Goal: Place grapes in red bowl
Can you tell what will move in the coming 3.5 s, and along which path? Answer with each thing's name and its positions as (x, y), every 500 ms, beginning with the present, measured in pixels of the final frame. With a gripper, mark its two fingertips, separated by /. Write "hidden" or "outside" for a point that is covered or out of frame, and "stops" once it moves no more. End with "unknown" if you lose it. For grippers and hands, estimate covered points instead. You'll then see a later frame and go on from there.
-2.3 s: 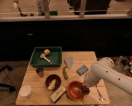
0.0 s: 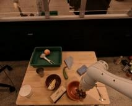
bunch of dark grapes: (81, 93) (80, 91) (79, 90) (77, 89) (77, 90) stops
robot's right gripper: (81, 90)/(80, 89) (80, 88)/(79, 88) (81, 87)/(77, 85) (84, 88)/(72, 83) (85, 88)/(71, 82) (85, 87)/(71, 81) (87, 83)/(74, 76) (89, 77)/(76, 70)

